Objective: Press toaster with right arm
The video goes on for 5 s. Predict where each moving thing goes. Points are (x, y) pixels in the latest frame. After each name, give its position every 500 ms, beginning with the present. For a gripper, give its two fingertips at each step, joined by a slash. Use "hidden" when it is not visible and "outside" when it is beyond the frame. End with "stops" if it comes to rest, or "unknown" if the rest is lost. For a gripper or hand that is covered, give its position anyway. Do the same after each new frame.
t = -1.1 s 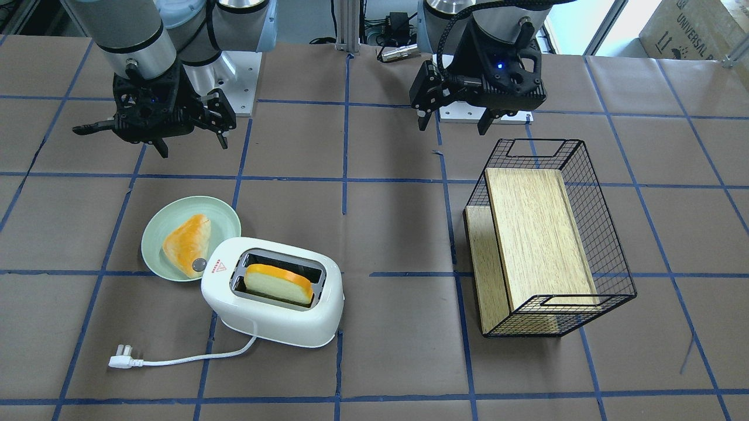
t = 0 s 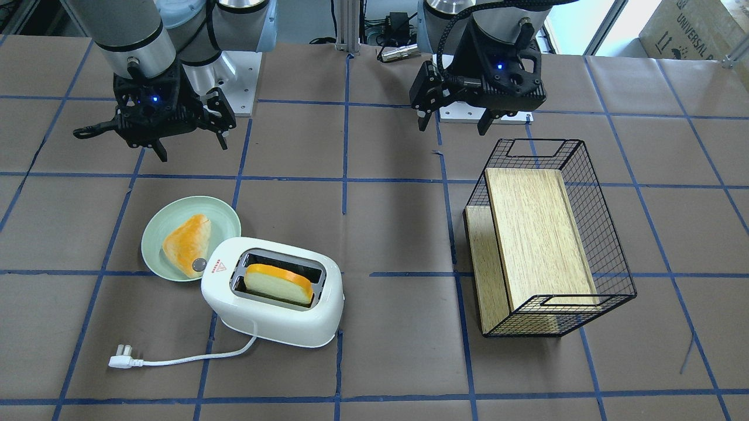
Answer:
left gripper: (164, 161)/(225, 150) (171, 211)/(192, 206) (180, 237)/(186, 234) (189, 247)/(195, 244) (196, 258)/(202, 256) (198, 265)/(204, 262) (201, 274)/(207, 272) stops

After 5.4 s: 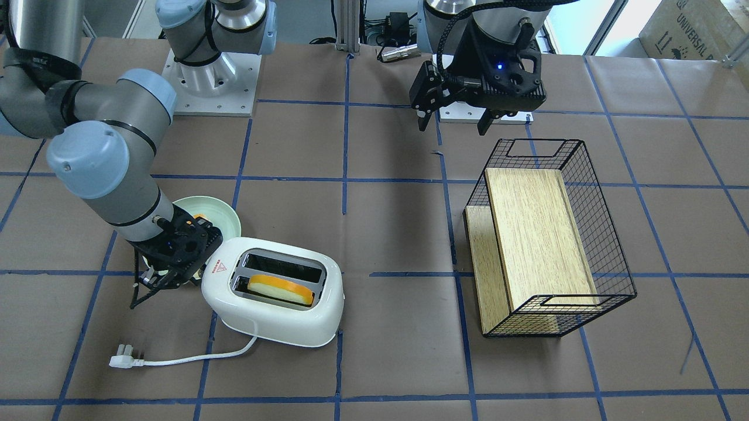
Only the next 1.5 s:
left gripper: (195, 276)/(201, 274) (177, 234)/(204, 229) (159, 193)/(207, 184) (145, 161)/(209, 150)

